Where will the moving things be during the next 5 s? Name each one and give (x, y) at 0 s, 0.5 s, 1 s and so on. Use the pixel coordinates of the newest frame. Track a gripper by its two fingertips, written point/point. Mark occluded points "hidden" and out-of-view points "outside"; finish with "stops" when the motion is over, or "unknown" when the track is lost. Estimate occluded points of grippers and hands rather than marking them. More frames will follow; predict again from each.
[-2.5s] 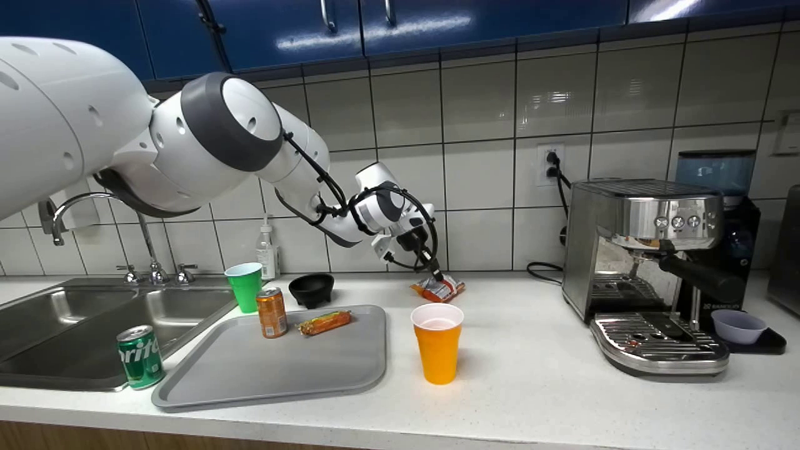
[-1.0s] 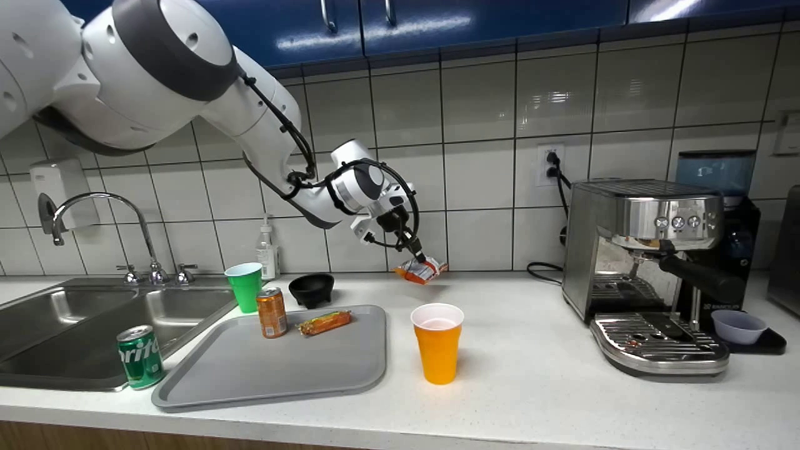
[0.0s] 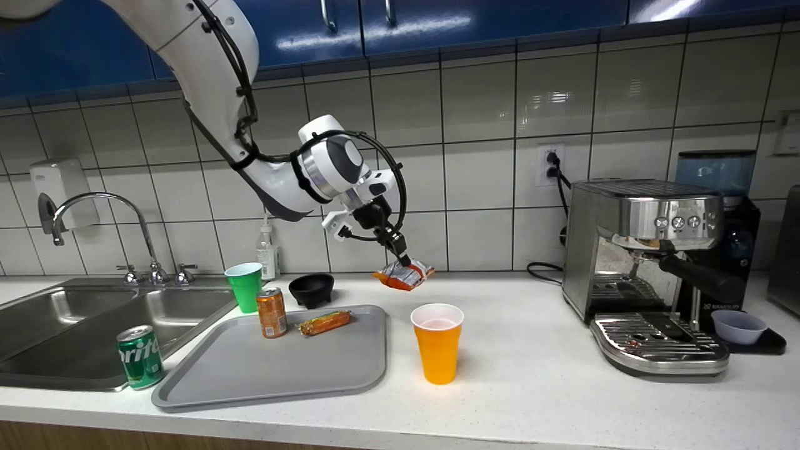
orange and silver snack bag: (404, 275) (380, 286) (357, 298) (333, 311) (313, 324) (295, 334) (280, 342) (274, 350) stops
gripper: (407, 264)/(407, 264) (390, 269)/(389, 269) (369, 280)/(368, 280) (337, 299)/(337, 299) (321, 312)/(321, 311) (301, 321)/(301, 321) (284, 330)/(284, 330) (282, 331)/(275, 332) (301, 325)/(277, 326) (331, 310)/(301, 310) (355, 295)/(327, 294)

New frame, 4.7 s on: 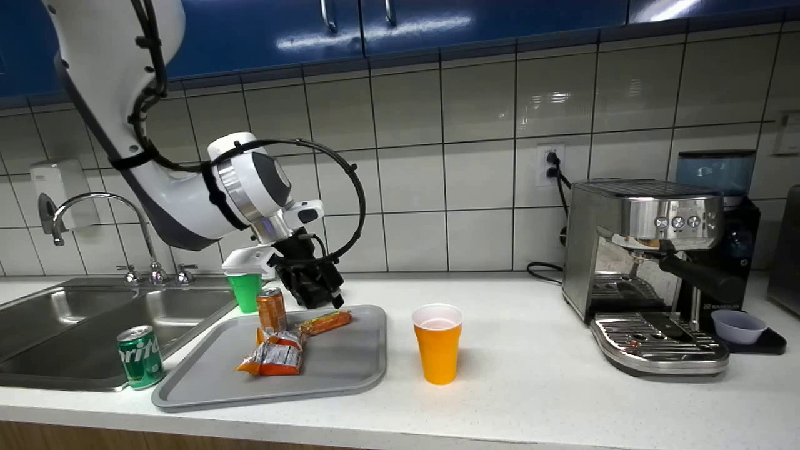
orange plastic cup: (438, 342) (438, 342) (438, 342) (438, 342) (438, 342) (438, 342) (437, 341) (437, 336) (436, 331) (430, 321) (415, 307)
gripper: (339, 305)/(310, 305) (364, 290)/(336, 289) (383, 281)/(357, 277) (398, 282)/(375, 275) (417, 285)/(394, 277) (430, 294)/(408, 285) (435, 310)/(415, 299) (436, 316)/(426, 310) (437, 310)/(435, 310) (427, 297)/(425, 296) (412, 283)/(410, 283)

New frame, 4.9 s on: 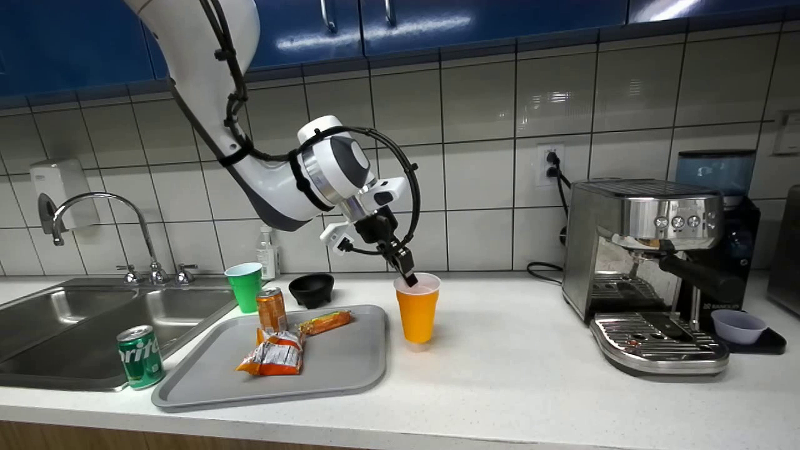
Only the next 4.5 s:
orange plastic cup: (418, 307) (397, 304) (376, 303) (357, 307) (348, 314) (341, 320) stops
gripper: (414, 285)/(412, 284) (396, 278)/(395, 278) (370, 282)/(369, 282) (346, 286)/(345, 286) (335, 295)/(334, 295) (333, 299)/(331, 298) (339, 298)/(322, 297) (342, 285)/(314, 284) (341, 271)/(312, 270) (341, 267)/(310, 265)

